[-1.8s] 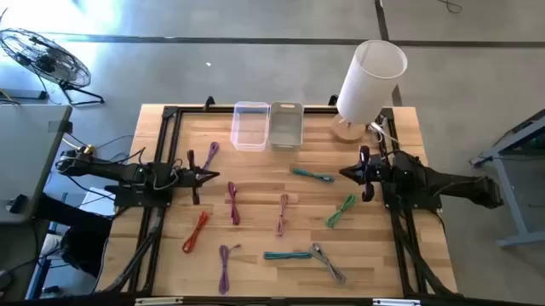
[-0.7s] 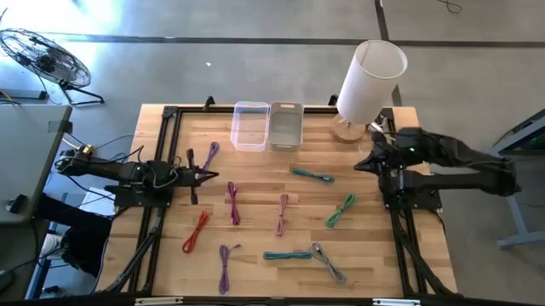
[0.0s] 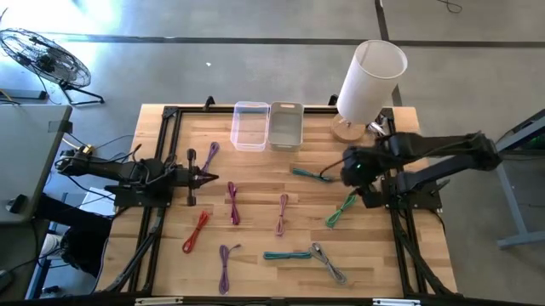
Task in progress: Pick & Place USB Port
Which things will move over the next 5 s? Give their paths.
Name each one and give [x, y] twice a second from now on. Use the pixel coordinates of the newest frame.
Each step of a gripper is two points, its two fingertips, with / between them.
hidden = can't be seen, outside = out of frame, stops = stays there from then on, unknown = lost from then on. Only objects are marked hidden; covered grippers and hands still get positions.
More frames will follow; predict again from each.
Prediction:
green coiled cable: [341, 211] [341, 211] hidden hidden hidden hidden hidden [270, 175] [260, 175] [249, 174] [248, 171]
robot's left gripper: [219, 178]/[219, 178] [219, 178]/[219, 178] [218, 183]/[218, 183] [218, 185]/[218, 185] [218, 183]/[218, 183] [208, 167]/[208, 167] [201, 142]/[202, 142] [205, 137]/[206, 143] [225, 138]/[226, 154] [240, 153]/[239, 170] [249, 162]/[247, 180]
robot's right gripper: [350, 196]/[346, 187] [349, 214]/[342, 206] [346, 212]/[338, 204] [341, 217]/[334, 210] [335, 211]/[334, 210] [321, 202]/[321, 202] [297, 176]/[297, 175] [282, 171]/[282, 170] [259, 173]/[258, 172] [253, 169]/[253, 168] [253, 165]/[253, 164]

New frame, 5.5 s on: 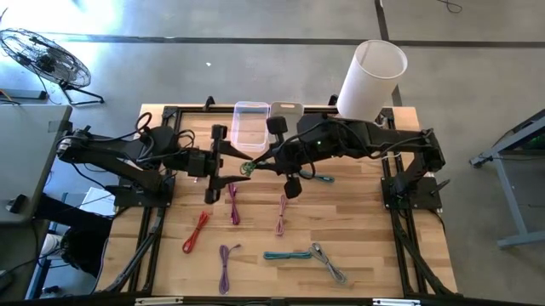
green coiled cable: [247, 168] [247, 171] [246, 172] [242, 164] hidden [241, 123] [243, 125] [249, 127] stops
robot's left gripper: [253, 160]/[251, 179] [255, 165]/[252, 183] [254, 176]/[253, 179] [250, 172]/[250, 174] [234, 111]/[234, 113] [248, 97]/[248, 98] [253, 106]/[254, 106] [251, 106]/[256, 112] [265, 87]/[266, 95] [238, 115]/[237, 118] [194, 140]/[194, 141]
robot's right gripper: [252, 166]/[252, 165] [252, 167]/[252, 166] [250, 171]/[249, 170] [258, 167]/[256, 153] [287, 165]/[288, 148] [288, 165]/[289, 148] [290, 168]/[291, 151] [292, 170]/[292, 153] [321, 167]/[320, 153] [322, 171]/[323, 157] [323, 175]/[323, 162]

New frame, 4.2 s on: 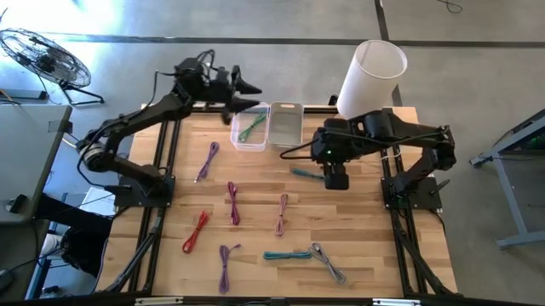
robot's left gripper: [261, 93]/[259, 103] [222, 128]/[222, 128] [179, 154]/[179, 154] [177, 169]/[177, 169] [188, 164]/[188, 164] [200, 170]/[200, 170] [221, 184]/[221, 184] [223, 191]/[222, 192] [228, 193]/[221, 196] [234, 197]/[227, 198] [232, 201]/[225, 201]
robot's right gripper: [322, 168]/[322, 153] [323, 176]/[323, 162] [322, 174]/[323, 161] [320, 174]/[321, 161] [317, 174]/[319, 161] [315, 174]/[318, 161] [316, 176]/[318, 164] [312, 194]/[312, 182] [309, 194]/[309, 181] [308, 199]/[307, 187] [305, 204]/[305, 191]

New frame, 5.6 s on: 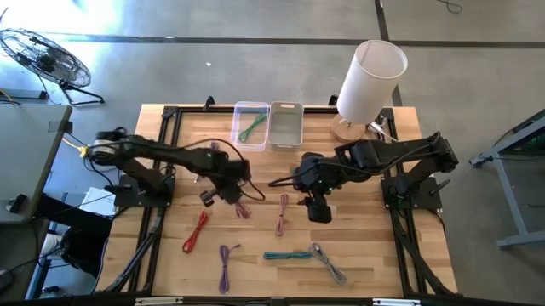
maroon coiled cable: [238, 202] [249, 177] [253, 159] [256, 155] [260, 158] [264, 157] [272, 151] [279, 145] [284, 128] [287, 108] [286, 112]
robot's left gripper: [234, 196]/[234, 197] [250, 170]/[249, 171] [259, 155]/[259, 156] [269, 162]/[269, 163] [270, 161]/[270, 162] [270, 160]/[270, 161] [271, 157]/[271, 162] [258, 159]/[256, 168] [243, 163]/[240, 171] [238, 170]/[236, 177] [232, 173]/[230, 180]
robot's right gripper: [299, 204]/[297, 192] [290, 189]/[289, 175] [278, 180]/[277, 164] [274, 171]/[274, 155] [269, 175]/[269, 158] [264, 170]/[263, 158] [267, 158]/[267, 155] [285, 150]/[286, 148] [287, 137]/[288, 135] [285, 125]/[286, 125] [284, 130]/[286, 129]

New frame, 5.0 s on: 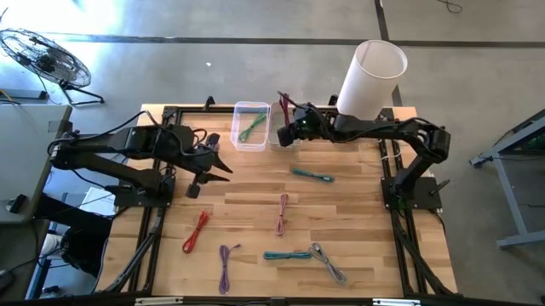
maroon coiled cable: [286, 112] [287, 107] [284, 128] stops
teal coiled cable: [313, 175] [313, 175] [313, 175] [313, 175] [313, 175] [313, 175] [313, 175] [313, 175] [313, 175] [310, 175] [297, 158]
robot's right gripper: [284, 130]/[286, 129] [287, 124]/[289, 123] [285, 125]/[290, 123] [282, 126]/[290, 122] [285, 167]/[286, 160] [309, 181]/[308, 170] [314, 182]/[314, 171] [315, 184]/[315, 173] [314, 181]/[314, 174] [313, 178]/[314, 177] [294, 162]/[295, 161]

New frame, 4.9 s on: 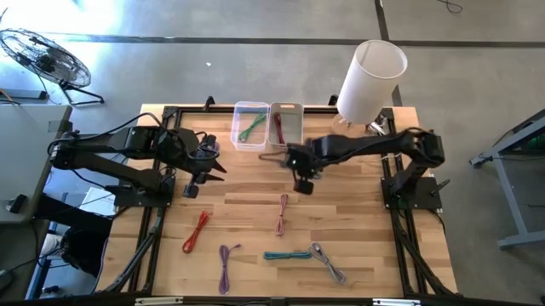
teal coiled cable: [302, 169] [281, 118] [281, 115] [284, 115] [285, 125] stops
robot's left gripper: [226, 173]/[224, 180] [227, 169]/[225, 176] [221, 169]/[220, 176] [219, 169]/[217, 175] [219, 167]/[217, 174] [212, 169]/[210, 176] [212, 169]/[210, 175] [213, 167]/[212, 174] [215, 168]/[214, 175] stops
robot's right gripper: [300, 170]/[300, 170] [283, 118]/[284, 117] [280, 117]/[280, 116] [283, 112]/[284, 112] [279, 116]/[285, 114] [266, 149]/[268, 142] [281, 194]/[273, 183] [294, 200]/[284, 193] [295, 204]/[284, 200] [289, 211]/[278, 208] [289, 215]/[278, 212]

